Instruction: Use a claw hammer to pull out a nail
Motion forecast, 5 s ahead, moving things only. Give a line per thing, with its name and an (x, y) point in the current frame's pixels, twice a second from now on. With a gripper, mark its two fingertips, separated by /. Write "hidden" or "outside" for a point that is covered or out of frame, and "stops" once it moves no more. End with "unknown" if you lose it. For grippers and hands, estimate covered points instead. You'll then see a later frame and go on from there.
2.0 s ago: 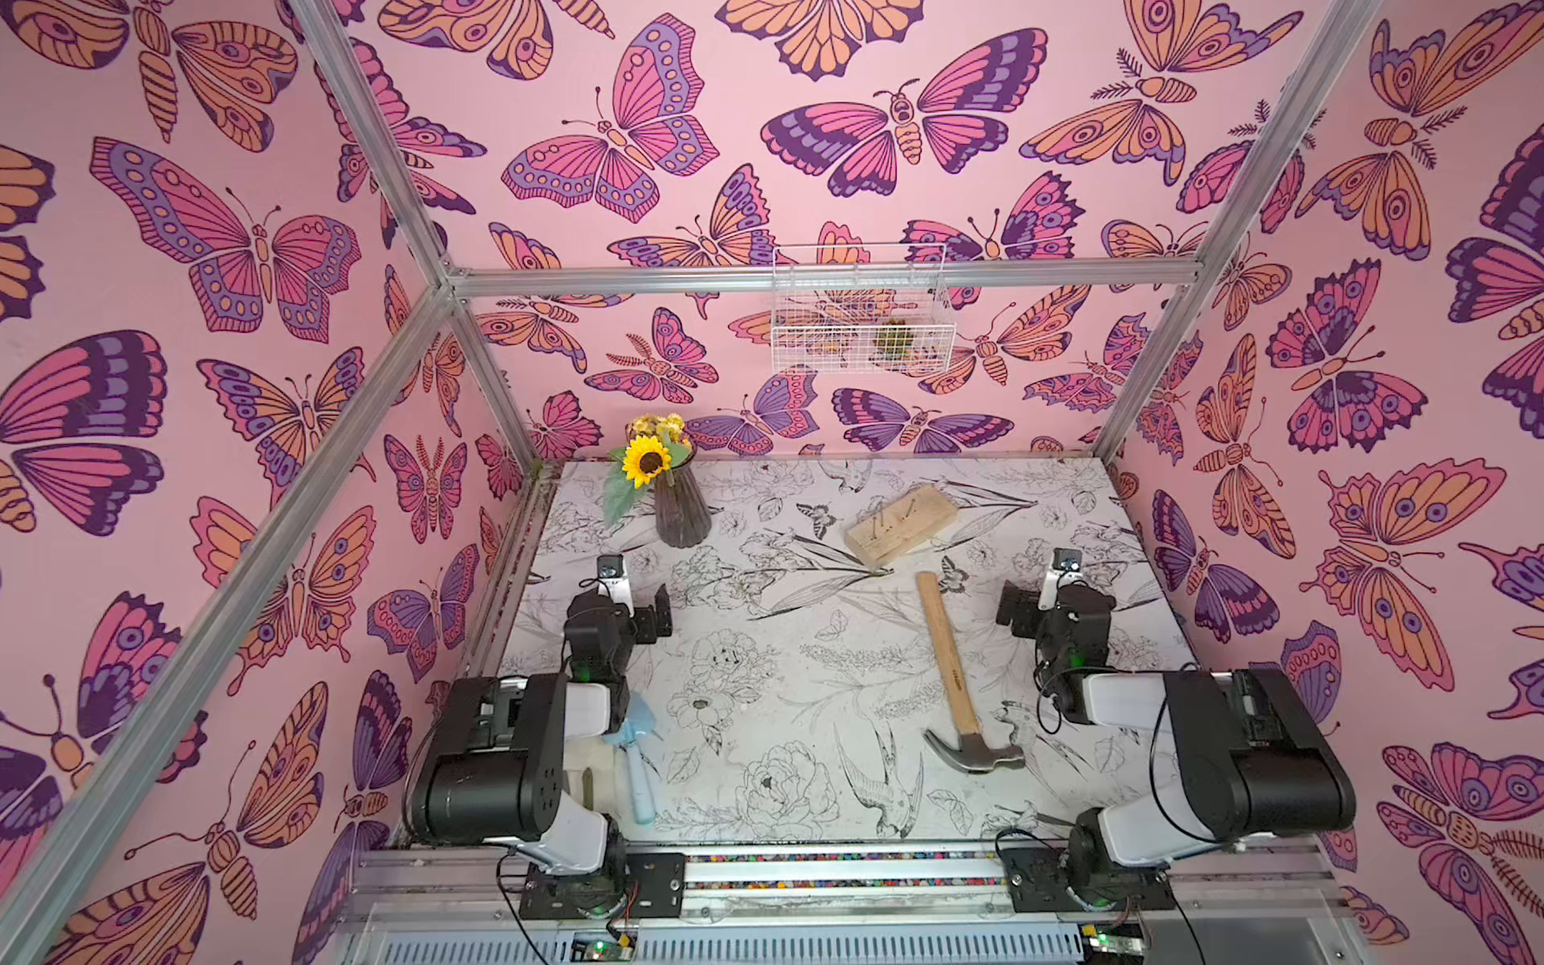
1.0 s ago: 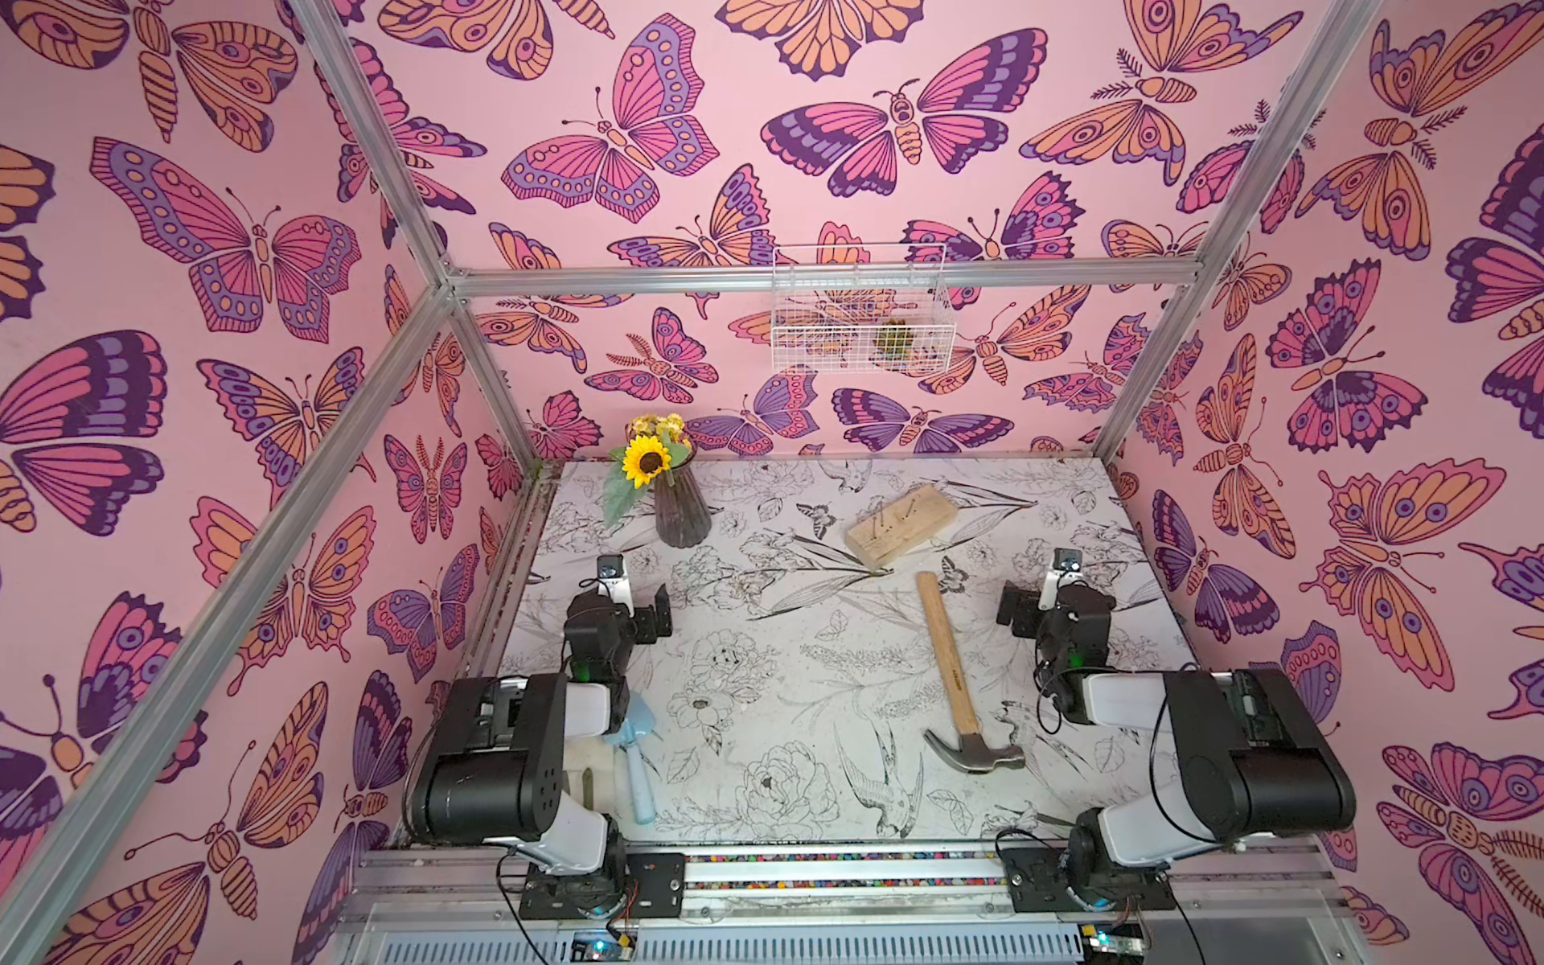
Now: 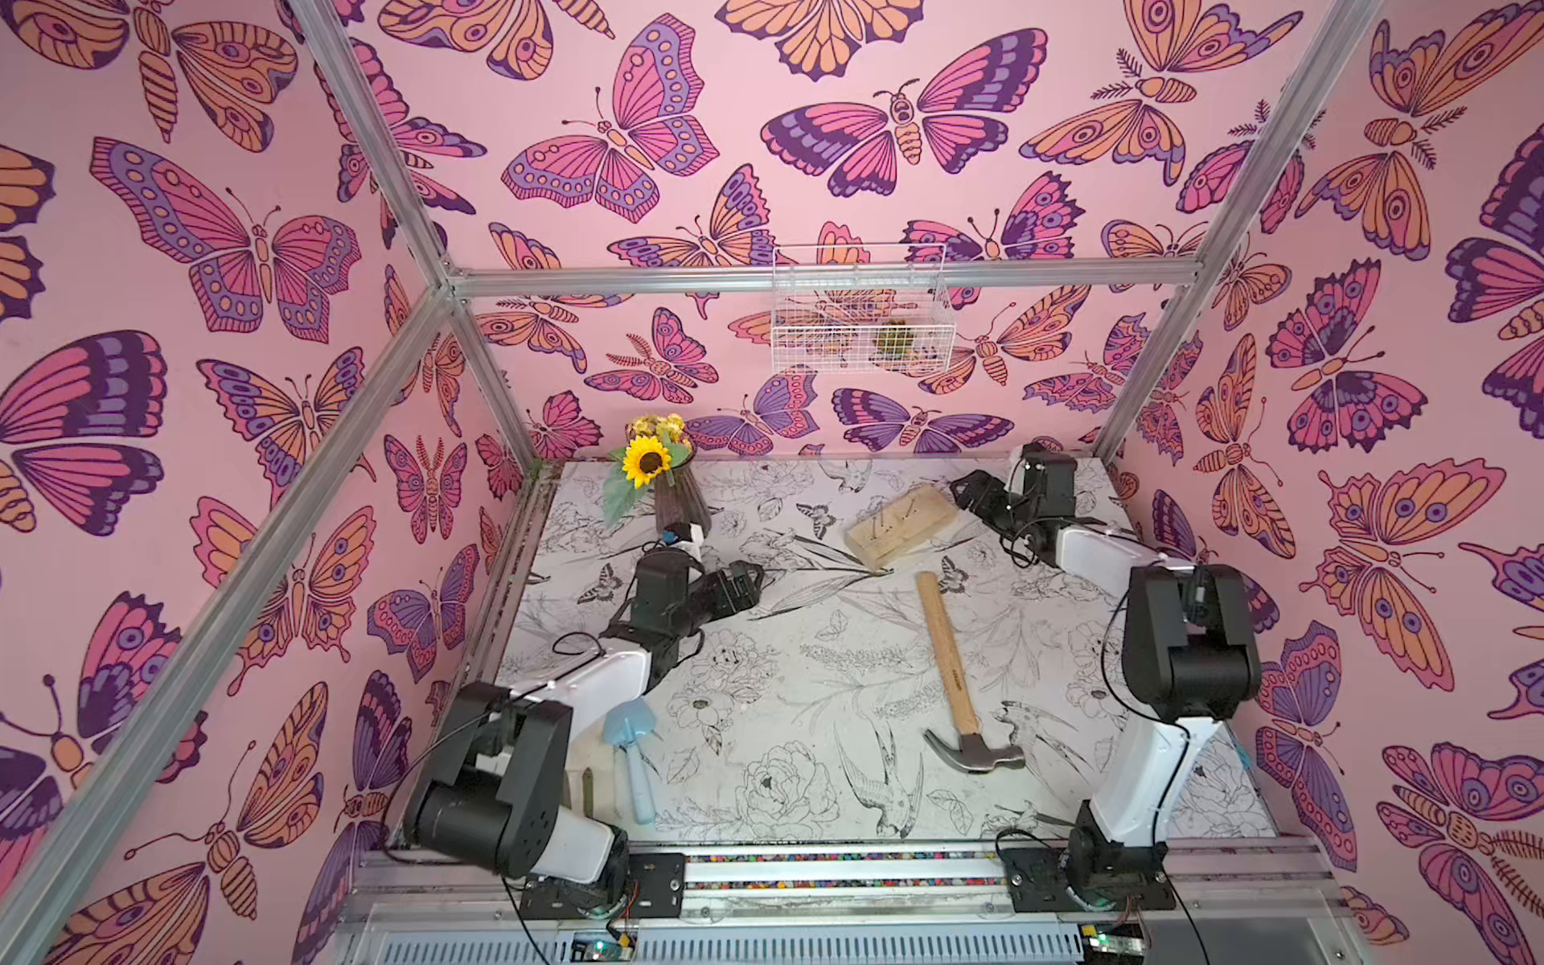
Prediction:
claw hammer with wooden handle: (958, 683) (958, 683) (958, 683) (958, 683) (958, 683) (958, 683) (958, 683) (958, 683) (948, 680) (931, 661) (929, 646)
light wooden block: (900, 524) (900, 524) (884, 532) (838, 554) (804, 584) (799, 620) stops
thin metal nail: (910, 504) (910, 504) (893, 512) (847, 535) (814, 565) (811, 603) (813, 606) (813, 606) (813, 606) hidden (813, 606)
robot's left gripper: (718, 585)/(763, 571) (790, 567)/(831, 554) (800, 561)/(838, 545) (760, 570)/(789, 551) (746, 577)/(759, 566) (736, 616)/(751, 605) (707, 607)/(748, 596) (732, 625)/(784, 634) (747, 634)/(800, 652) (815, 644)/(866, 671) (879, 650)/(922, 673)
robot's right gripper: (953, 484)/(985, 505) (932, 471)/(957, 490) (908, 497)/(931, 512) (858, 528)/(883, 532) (837, 565)/(858, 562) (838, 616)/(861, 613) (888, 585)/(944, 587) (923, 632)/(965, 632) (933, 640)/(949, 640) (910, 622)/(928, 621) (911, 609)/(929, 607)

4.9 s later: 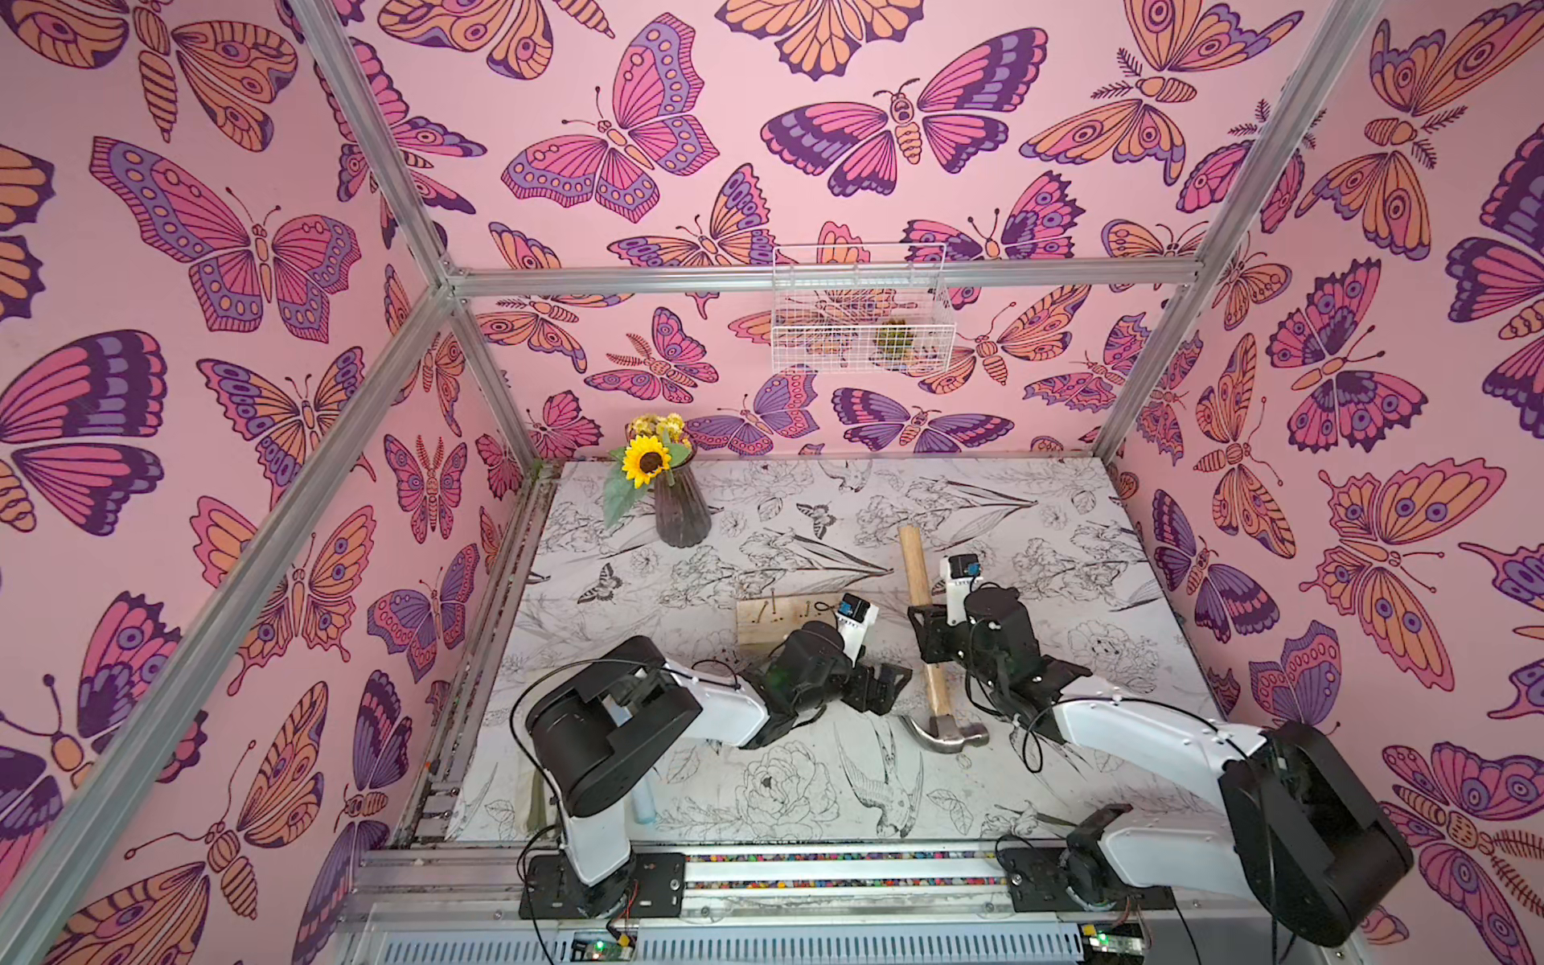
claw hammer with wooden handle: (929, 647) (929, 645) (929, 640) (929, 635) (930, 636) (931, 637) (935, 640) (940, 644) (936, 643) (920, 621) (885, 568)
robot's left gripper: (867, 651)/(912, 675) (915, 650)/(939, 665) (935, 652)/(947, 661) (937, 651)/(945, 659) (940, 656)/(948, 664) (938, 655)/(946, 664) (938, 661)/(946, 670) (903, 655)/(924, 678) (840, 633)/(870, 658) (778, 616)/(816, 634) (713, 613)/(753, 615)
robot's right gripper: (910, 610)/(929, 608) (914, 605)/(932, 604) (916, 607)/(932, 606) (920, 590)/(950, 591) (922, 537)/(960, 541) (921, 538)/(941, 538) (927, 542)/(947, 542) (924, 551)/(942, 547) (922, 559)/(940, 552) (908, 544)/(927, 538) (878, 476)/(900, 471)

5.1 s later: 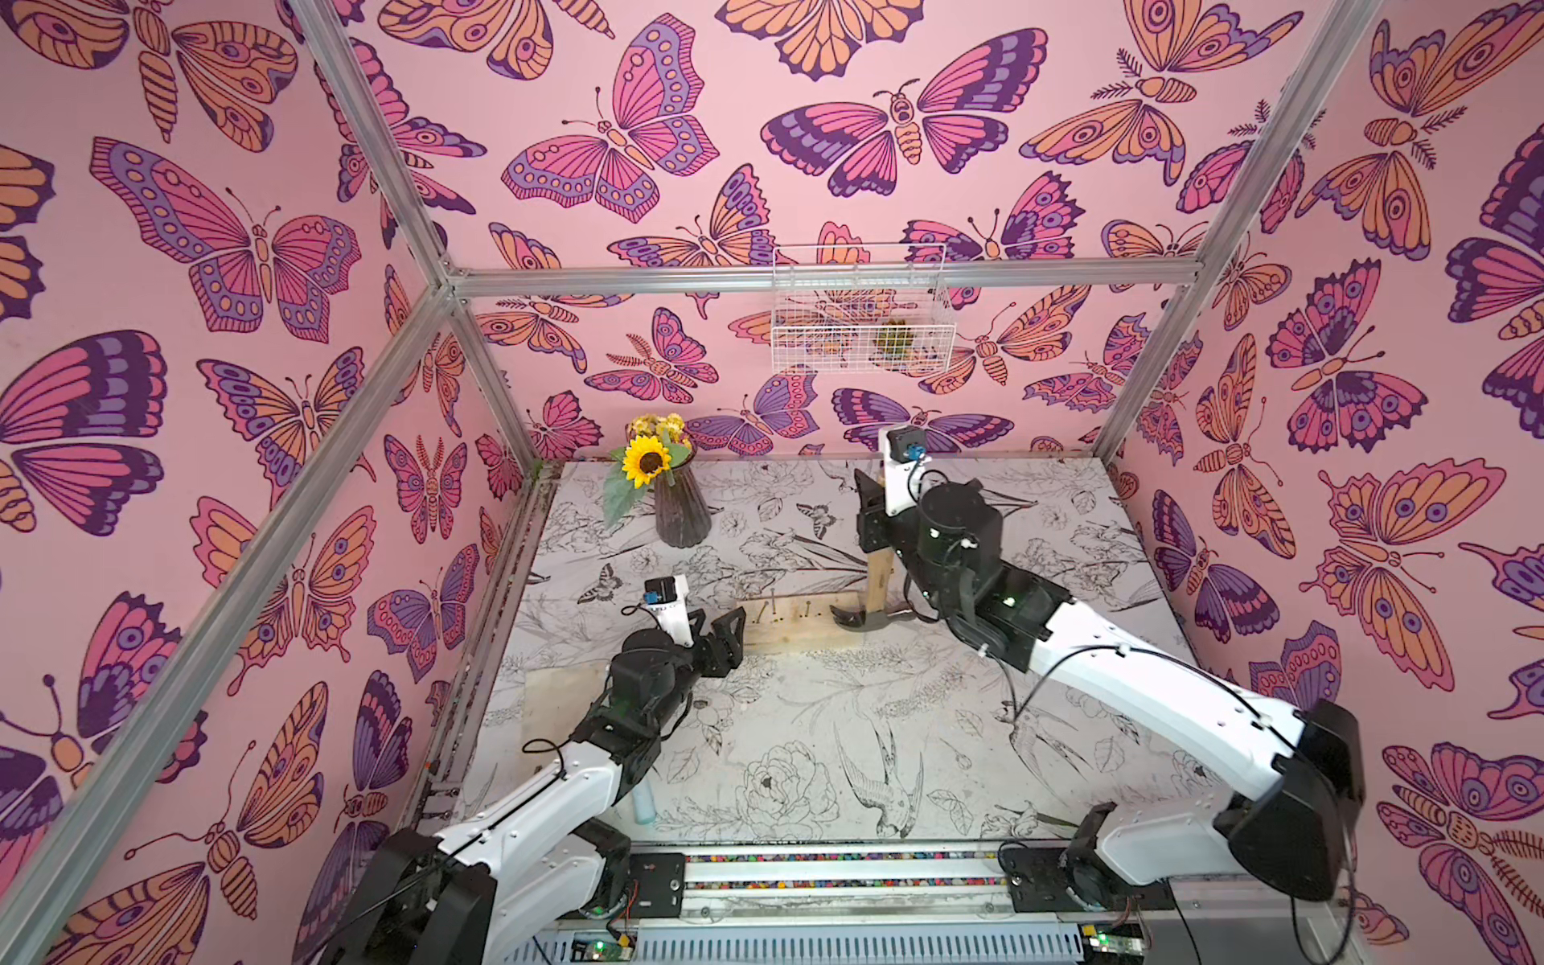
claw hammer with wooden handle: (878, 557) (852, 545) (852, 536) (860, 538) (860, 540) (861, 548) (852, 545) (849, 540) (850, 540) (851, 540) (833, 543)
robot's left gripper: (704, 612)/(742, 611) (707, 617)/(744, 614) (719, 621)/(754, 619) (805, 570)/(839, 588) (853, 548)/(877, 568) (876, 560)/(884, 570) (866, 554)/(874, 562) (865, 554)/(873, 562) (865, 555)/(873, 564) (859, 553)/(874, 569) (789, 553)/(824, 574)
robot's right gripper: (859, 469)/(881, 463) (826, 467)/(847, 461) (835, 456)/(857, 451) (845, 456)/(865, 453) (842, 457)/(862, 454) (843, 459)/(863, 456) (839, 465)/(865, 461) (830, 472)/(857, 467) stops

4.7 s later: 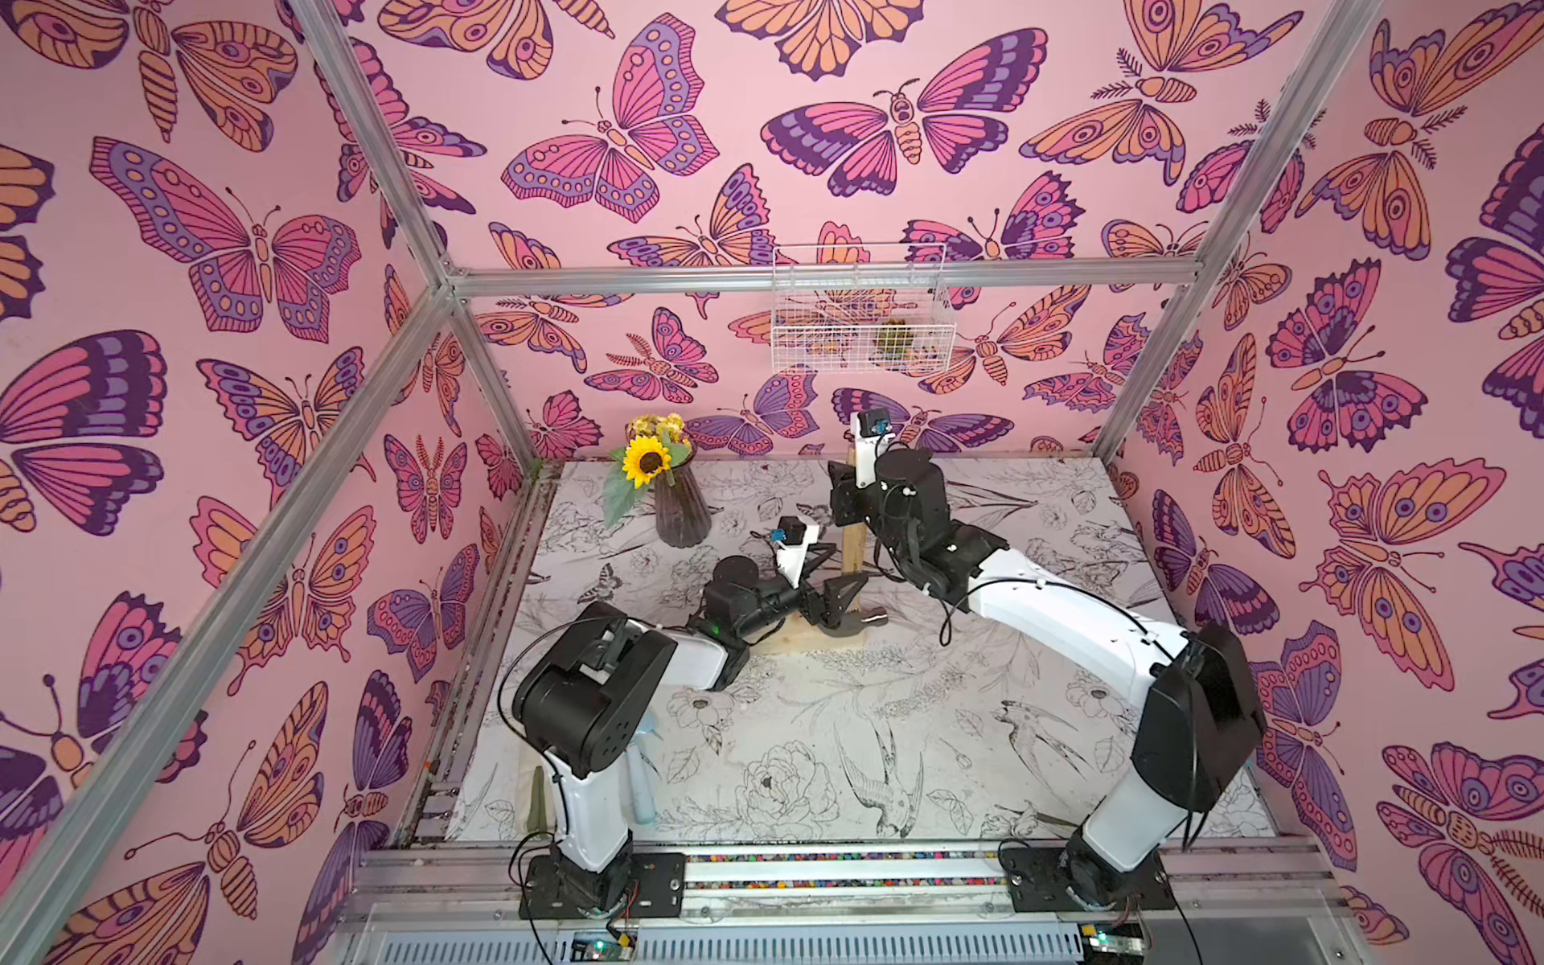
claw hammer with wooden handle: (852, 540) (821, 544) (791, 550) (783, 553) (800, 545) (819, 540) (834, 539) (848, 538) (858, 538) stops
robot's left gripper: (837, 548)/(868, 576) (749, 568)/(783, 576) (708, 617)/(734, 611) (719, 638)/(739, 632) (728, 627)/(746, 623) (734, 628)/(748, 624) (735, 628)/(747, 625) (734, 627)/(747, 623) (734, 624)/(746, 621) (732, 623)/(746, 619) (757, 605)/(777, 613)
robot's right gripper: (832, 462)/(851, 458) (814, 467)/(833, 460) (753, 482)/(771, 471) (743, 478)/(760, 468) (747, 477)/(765, 468) (795, 460)/(816, 455) (812, 455)/(833, 452) (842, 449)/(862, 448) (876, 443)/(894, 446) (903, 447)/(919, 452) (893, 453)/(909, 458)

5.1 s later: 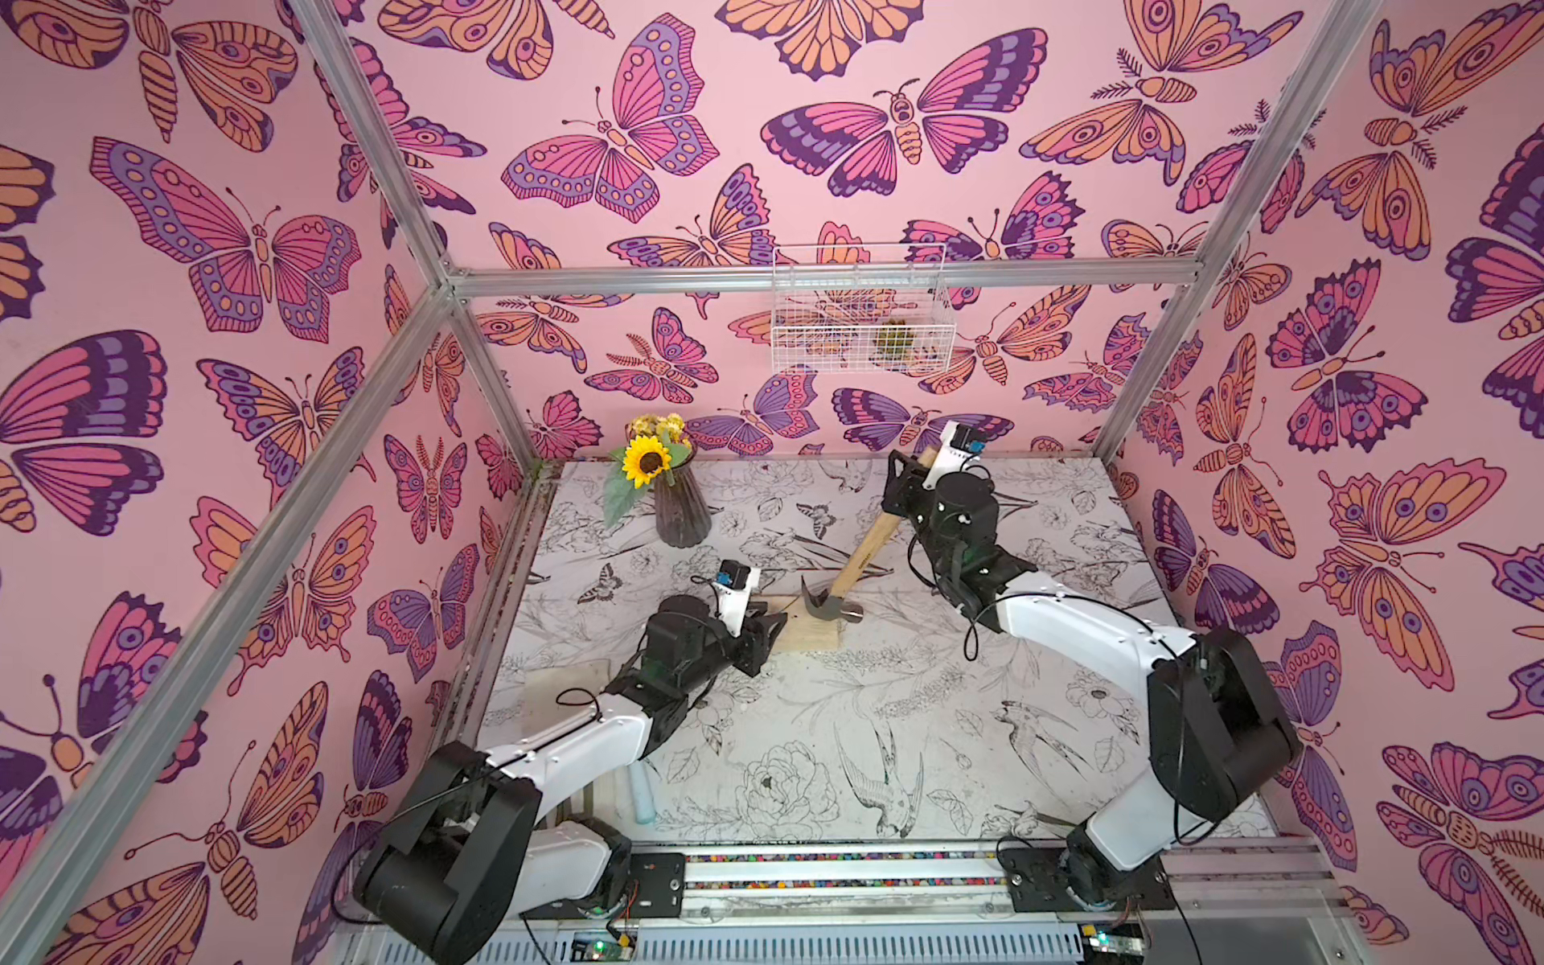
claw hammer with wooden handle: (871, 538) (869, 536) (868, 536) (868, 537) (868, 540) (845, 548) stops
thin metal nail: (803, 589) (803, 590) (802, 592) (801, 593) hidden hidden (784, 704) stops
robot's left gripper: (766, 606)/(785, 616) (768, 602)/(791, 620) (786, 595)/(800, 607) (796, 597)/(797, 599) (780, 597)/(782, 598) (773, 701)/(775, 701) (757, 695)/(784, 693) (678, 635)/(697, 624) (692, 618)/(702, 610) (707, 613)/(716, 607) (731, 629)/(738, 624)
robot's right gripper: (892, 453)/(908, 458) (887, 452)/(903, 457) (885, 452)/(901, 456) (880, 451)/(897, 455) (874, 453)/(891, 456) (825, 462)/(844, 460) stops

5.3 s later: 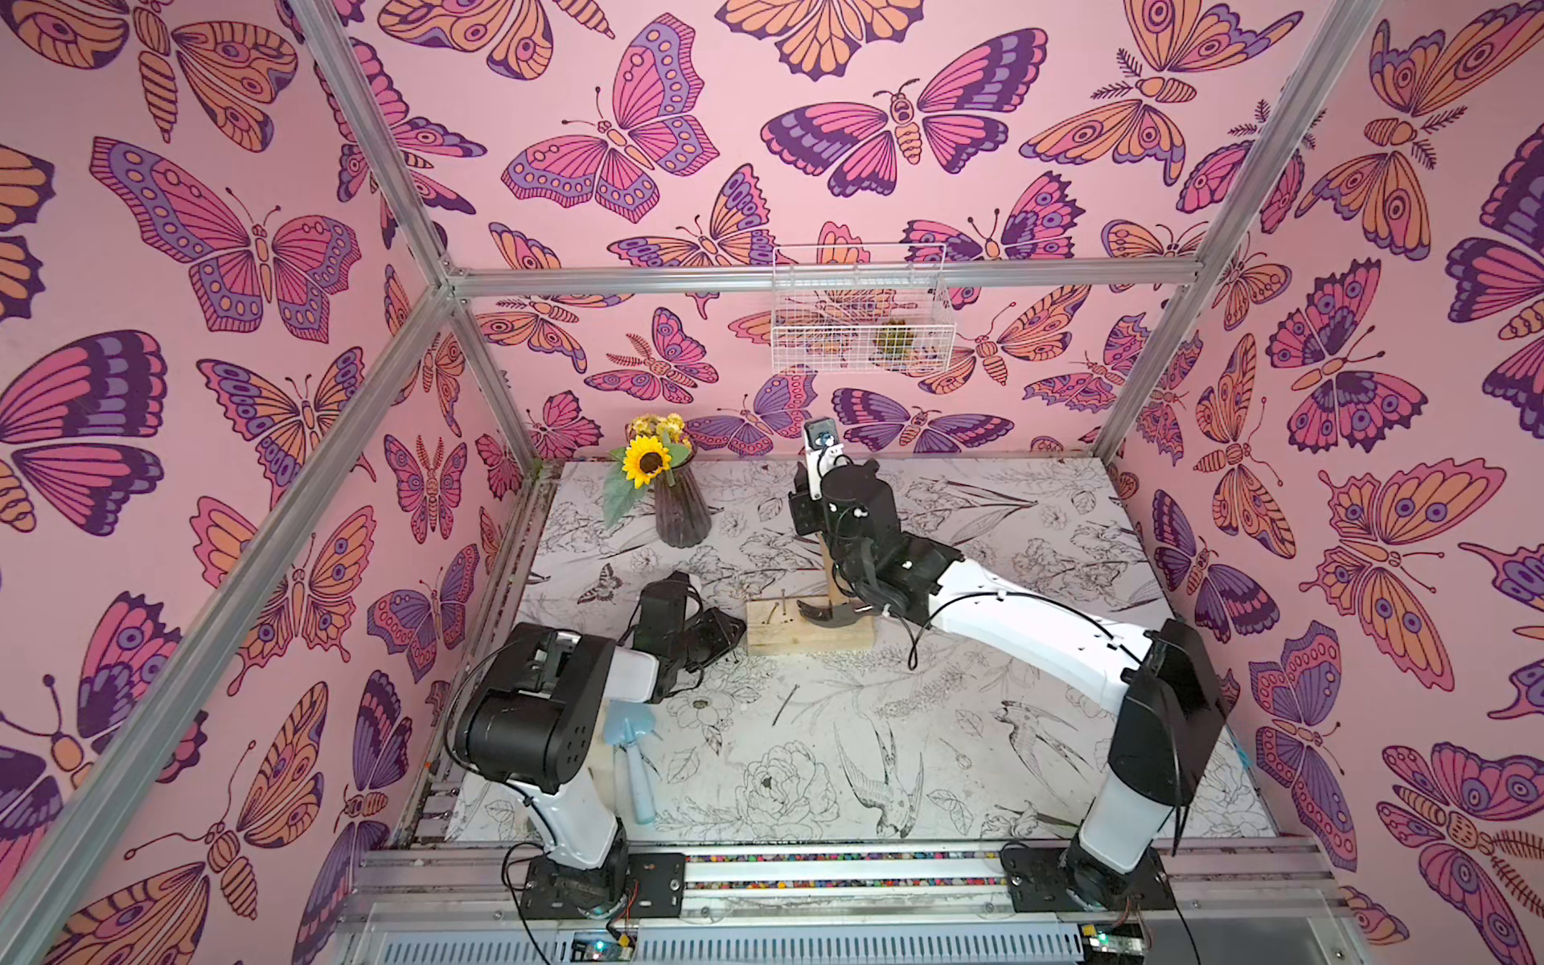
claw hammer with wooden handle: (830, 545) (811, 548) (799, 548) (802, 546) (808, 543) (823, 538) (835, 538) (847, 538) (863, 536) (871, 536) (883, 538)
robot's left gripper: (738, 631)/(746, 626) (742, 629)/(750, 623) (742, 625)/(753, 617) (745, 621)/(756, 613) (745, 622)/(758, 614) (754, 620)/(770, 611) (755, 622)/(771, 612) (757, 620)/(773, 611) (757, 620)/(773, 611) (754, 614)/(773, 606) (762, 582)/(784, 585)
robot's right gripper: (801, 461)/(822, 455) (778, 467)/(797, 459) (759, 468)/(778, 459) (756, 467)/(775, 459) (776, 461)/(797, 455) (812, 453)/(833, 451) (831, 451)/(852, 451) (849, 447)/(869, 449) (881, 446)/(900, 450) stops

